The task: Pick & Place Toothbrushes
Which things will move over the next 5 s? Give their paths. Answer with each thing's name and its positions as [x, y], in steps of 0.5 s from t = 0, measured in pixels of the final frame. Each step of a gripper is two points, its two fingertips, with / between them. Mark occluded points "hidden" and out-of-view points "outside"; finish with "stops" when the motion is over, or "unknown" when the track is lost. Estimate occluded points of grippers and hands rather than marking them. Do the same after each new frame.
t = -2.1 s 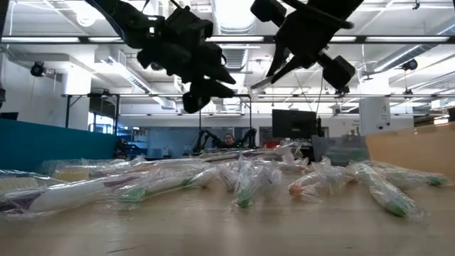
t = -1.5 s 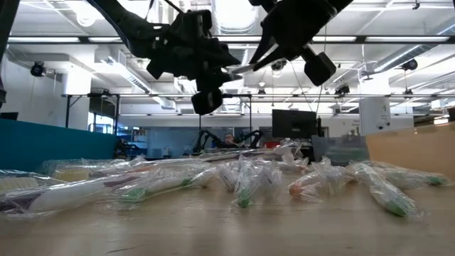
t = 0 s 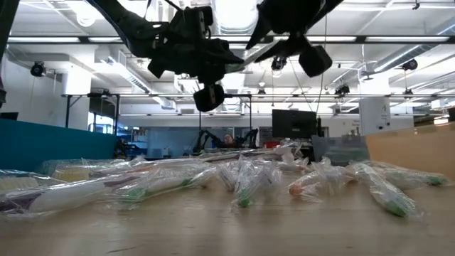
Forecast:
wrapped green and white toothbrush: [250, 60] [253, 61] [257, 63] [259, 57] [260, 43] [260, 35] [261, 26] [263, 20] [263, 20] [263, 20] [264, 25]
robot's left gripper: [241, 67]/[241, 64] [244, 76]/[244, 73] [247, 81]/[248, 78] [252, 78]/[252, 77] [255, 68]/[255, 67] [257, 61]/[257, 60] [259, 53]/[259, 52] [262, 43]/[262, 43] [262, 46]/[262, 45] stops
robot's right gripper: [256, 60]/[249, 49] [296, 47]/[293, 39] [341, 60]/[341, 59] [351, 85]/[352, 85] [316, 79]/[319, 82] [286, 47]/[290, 53] [277, 34]/[280, 40] [257, 25]/[260, 28] stops

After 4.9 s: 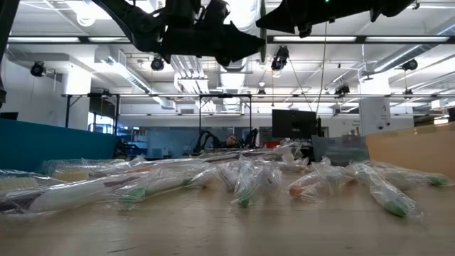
wrapped green and white toothbrush: [263, 23] [268, 32] [287, 42] [308, 57] [327, 79] [340, 95] [349, 110] [354, 123] [357, 135] [354, 146] hidden
robot's right gripper: [257, 25]/[257, 26] [259, 32]/[260, 33] [286, 51]/[286, 51] [308, 67]/[309, 67] [327, 86]/[328, 85] [342, 103]/[343, 102] [349, 119]/[350, 118] [358, 130]/[359, 130] [361, 142]/[362, 142] [365, 154]/[366, 154] [357, 145]/[363, 142]

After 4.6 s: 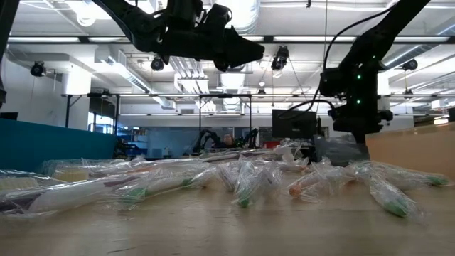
robot's left gripper: [261, 55]/[263, 49] [261, 55]/[263, 49] [261, 55]/[263, 49] [261, 56]/[263, 49] [258, 69]/[261, 61] [240, 106]/[243, 102] [238, 112]/[239, 109] [237, 124]/[237, 123] [237, 148]/[237, 150] [236, 159]/[236, 161] [237, 159]/[237, 160]
robot's right gripper: [363, 154]/[365, 153] [355, 141]/[362, 138] [341, 119]/[350, 120] [329, 95]/[334, 96] [318, 83]/[319, 83] [313, 80]/[313, 80] [310, 84]/[310, 84] stops

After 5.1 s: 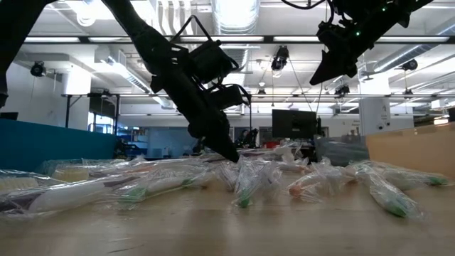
wrapped red and white toothbrush: [247, 153] [248, 141] [255, 121] [262, 99] [263, 87] [261, 81] [234, 110] [208, 142] [199, 154] [193, 161] [193, 161]
robot's left gripper: [237, 160]/[237, 160] [237, 152]/[237, 153] [246, 123]/[247, 123] [261, 100]/[261, 99] [270, 71]/[271, 70] [271, 61]/[272, 60] [233, 114]/[234, 114] [202, 144]/[203, 145] [189, 163]/[189, 164] [187, 164]/[189, 165] [200, 141]/[201, 140]
robot's right gripper: [310, 84]/[311, 85] [310, 84]/[311, 85] [310, 89]/[310, 89] [302, 90]/[302, 90] [307, 77]/[307, 77] [299, 57]/[299, 58] [300, 59]/[299, 64] [300, 59]/[299, 65] [300, 64]/[300, 70] stops

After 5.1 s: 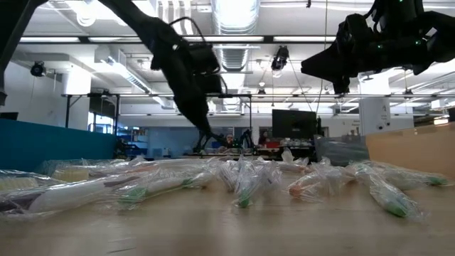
wrapped purple and white toothbrush: [256, 168] [256, 168] [256, 168] [256, 168] [257, 166] [257, 165] [264, 160] [282, 137] [303, 110] [321, 90] [326, 78]
robot's left gripper: [210, 135]/[208, 134] [240, 116]/[232, 120] [245, 140]/[238, 144] [239, 168]/[231, 172] [241, 168]/[239, 169] [241, 166]/[241, 166] [242, 155]/[242, 155] [260, 123]/[260, 123] [278, 101]/[278, 101] [296, 82]/[296, 82] [305, 68]/[305, 68]
robot's right gripper: [300, 65]/[300, 71] [300, 65]/[300, 72] [301, 66]/[300, 74] [302, 76]/[302, 83] [304, 83]/[304, 87] [305, 87]/[305, 89] [313, 104]/[313, 107] [326, 101]/[325, 111] [334, 89]/[331, 106] [325, 88]/[323, 105] [315, 74]/[313, 87]

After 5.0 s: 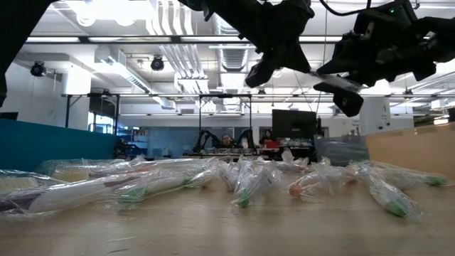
wrapped purple and white toothbrush: [326, 78] [326, 81] [326, 83] [326, 84] [326, 84] [323, 83] [312, 56] [305, 30] [320, 31] [337, 30] [347, 33]
robot's left gripper: [305, 68]/[305, 68] [306, 67]/[306, 67] [307, 66]/[306, 68] [309, 61]/[304, 74] [306, 61]/[302, 74] [303, 52]/[300, 62] [287, 45]/[287, 49] [283, 53]/[283, 52] [278, 75]/[278, 73] [257, 72]/[260, 69] [246, 82]/[248, 79]
robot's right gripper: [315, 74]/[313, 87] [313, 79]/[312, 84] [313, 81]/[313, 83] [313, 80]/[313, 82] [313, 81]/[313, 82] [310, 81]/[310, 83] [301, 59]/[301, 60] [292, 35]/[292, 36] [310, 42]/[310, 42] [339, 38]/[339, 38] [343, 41]/[344, 42]

